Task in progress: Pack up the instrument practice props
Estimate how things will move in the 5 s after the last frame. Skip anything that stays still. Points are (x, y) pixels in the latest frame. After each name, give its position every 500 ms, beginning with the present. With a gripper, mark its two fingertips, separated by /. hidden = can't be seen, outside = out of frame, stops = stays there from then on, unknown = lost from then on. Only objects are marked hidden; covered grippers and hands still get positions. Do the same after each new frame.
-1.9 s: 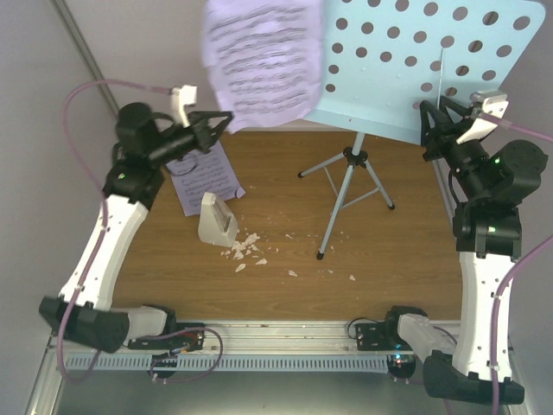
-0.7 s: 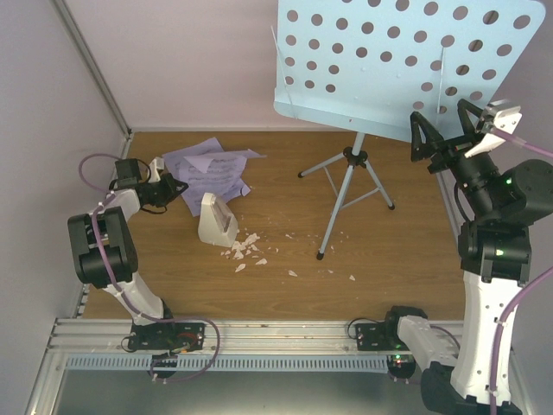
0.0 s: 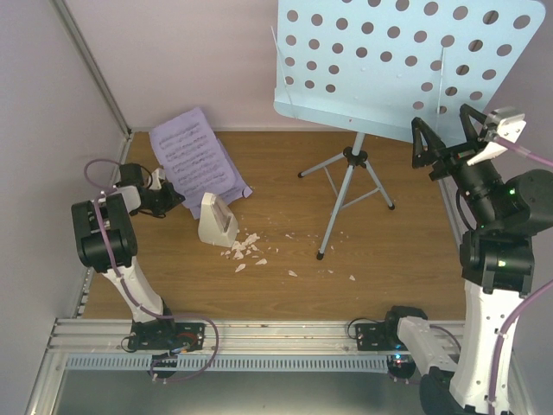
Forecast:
purple sheet music page: (193, 157) (193, 169) stops
light blue music stand: (396, 81) (396, 81) (396, 81) (396, 81) (395, 81) (395, 81) (393, 80) (385, 79) (378, 79) (392, 80) (392, 80)
robot's left gripper: (183, 199)/(183, 199) (167, 204)/(184, 193) (157, 162)/(185, 157) (275, 173)/(296, 185) (305, 190)/(320, 200) (309, 196)/(324, 205) (311, 197)/(326, 206) (324, 203)/(337, 209) (328, 201)/(341, 208) (334, 200)/(343, 206) (338, 202)/(341, 204)
robot's right gripper: (415, 119)/(461, 107) (412, 133)/(457, 121) (383, 177)/(411, 173) (363, 193)/(369, 205) (370, 163)/(367, 176) (363, 162)/(362, 164) (362, 162)/(362, 164) (355, 160)/(357, 161) (349, 160)/(361, 156) (365, 167)/(381, 170) (368, 164)/(367, 177)

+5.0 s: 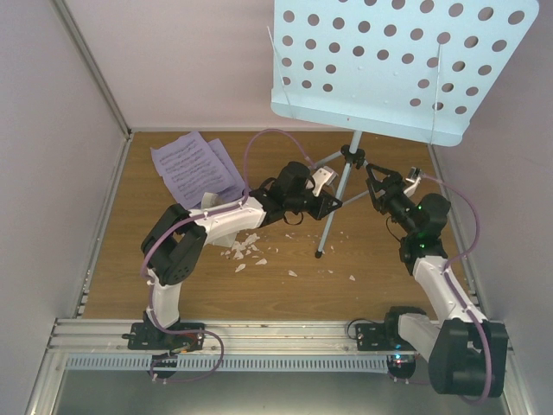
robot's right gripper: (368, 166)/(368, 179) (365, 157)/(366, 162) (361, 158)/(364, 161) (359, 159)/(361, 159) (359, 161)/(361, 160) (354, 163)/(360, 161) (363, 182)/(387, 183) (364, 172)/(359, 188) (363, 162)/(350, 179) (353, 163)/(352, 165) (358, 166)/(350, 178)

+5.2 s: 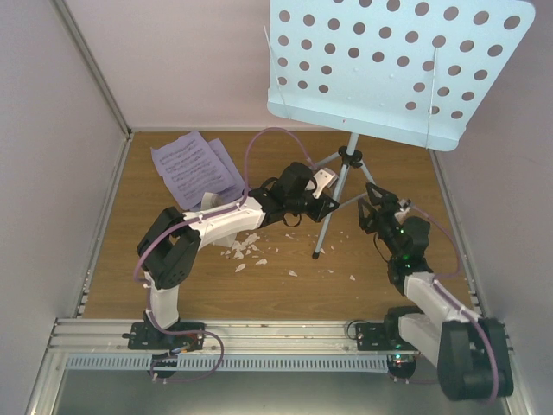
light blue music stand: (387, 82) (387, 82) (387, 82) (386, 82) (379, 82) (360, 83) (340, 111) (322, 171) (320, 199) stops
robot's left gripper: (333, 203)/(337, 206) (327, 189)/(338, 195) (336, 191)/(342, 195) (340, 191)/(343, 194) (336, 189)/(339, 191) (327, 193)/(330, 195) (301, 220)/(305, 221) (294, 226)/(298, 226) (288, 236)/(312, 242) (302, 248)/(329, 257) (303, 250)/(325, 259)
robot's right gripper: (368, 184)/(360, 199) (387, 150)/(395, 155) (359, 147)/(364, 139) (350, 138)/(353, 133) (341, 140)/(343, 136) (333, 147)/(335, 143) (314, 176)/(315, 176) (309, 211)/(311, 214) (310, 218)/(312, 221) (311, 220)/(313, 224) (312, 224)/(314, 227)

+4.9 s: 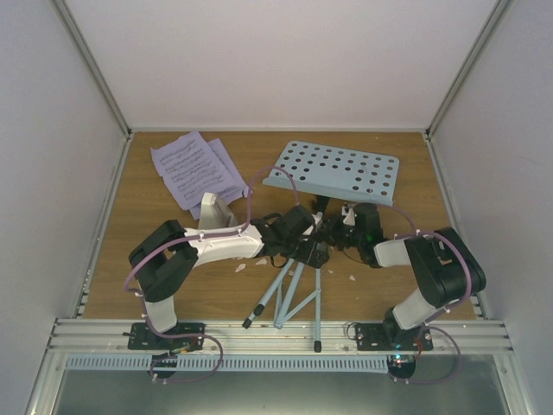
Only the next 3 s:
robot's left gripper: (301, 249)/(328, 260) (301, 249)/(319, 255) (297, 248)/(320, 257) (287, 255)/(315, 268) (285, 265)/(314, 279) (290, 268)/(305, 275) (292, 261)/(319, 278)
robot's right gripper: (312, 223)/(314, 226) (311, 220)/(315, 227) (323, 198)/(331, 210) (347, 194)/(361, 206) (346, 206)/(361, 218) (346, 210)/(361, 221) (346, 206)/(364, 216)

